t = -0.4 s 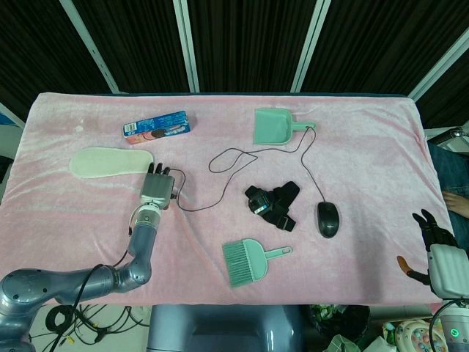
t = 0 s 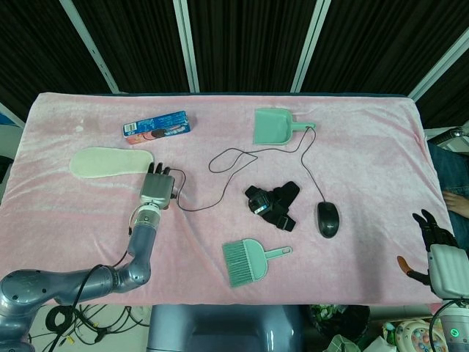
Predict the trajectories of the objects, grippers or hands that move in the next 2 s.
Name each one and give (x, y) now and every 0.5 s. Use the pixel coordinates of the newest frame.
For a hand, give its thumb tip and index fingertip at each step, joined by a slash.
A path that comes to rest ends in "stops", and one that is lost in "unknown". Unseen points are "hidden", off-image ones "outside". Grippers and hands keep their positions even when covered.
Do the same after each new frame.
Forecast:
mouse cable USB plug: (171, 196) (173, 198) (171, 197) (159, 199) (192, 215)
left robot hand: (169, 200)/(171, 192) (170, 202)/(172, 194) (168, 202)/(170, 194) (156, 202)/(158, 195) (190, 219)/(193, 212)

